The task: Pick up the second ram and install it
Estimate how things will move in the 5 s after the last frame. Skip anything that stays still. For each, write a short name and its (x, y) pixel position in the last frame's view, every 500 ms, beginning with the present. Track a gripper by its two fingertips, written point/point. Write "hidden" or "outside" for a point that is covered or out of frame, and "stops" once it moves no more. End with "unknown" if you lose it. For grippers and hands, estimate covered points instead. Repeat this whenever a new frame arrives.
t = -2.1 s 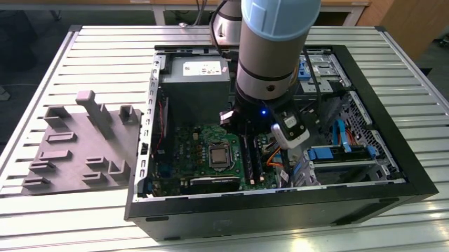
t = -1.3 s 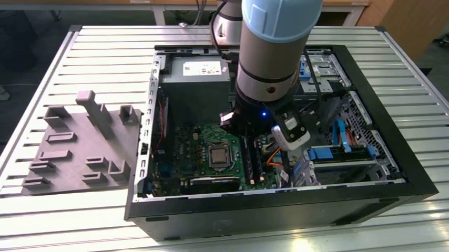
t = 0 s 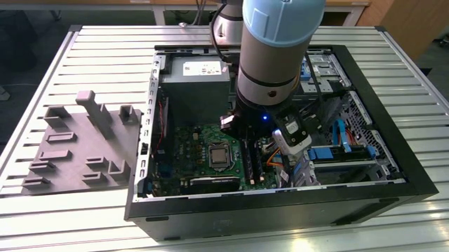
gripper: (251, 145)/(251, 145) (251, 147)/(251, 147) (252, 148)/(251, 148) (252, 149)/(252, 149) (252, 150)/(252, 150) (252, 152)/(252, 152) (253, 153)/(252, 153) (253, 154)/(252, 154) stops

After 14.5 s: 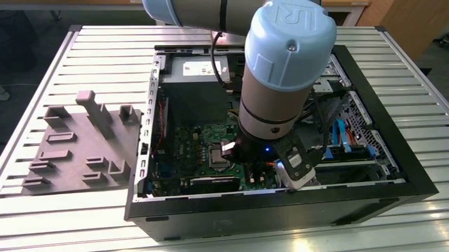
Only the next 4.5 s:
gripper: (252, 168)/(252, 168) (252, 168)/(252, 168) (252, 168)/(252, 168) (252, 168)/(252, 168) (253, 166)/(253, 166) (254, 163)/(254, 163) (254, 162)/(254, 162) (254, 161)/(254, 161) (254, 158)/(253, 158) (253, 154)/(253, 154)

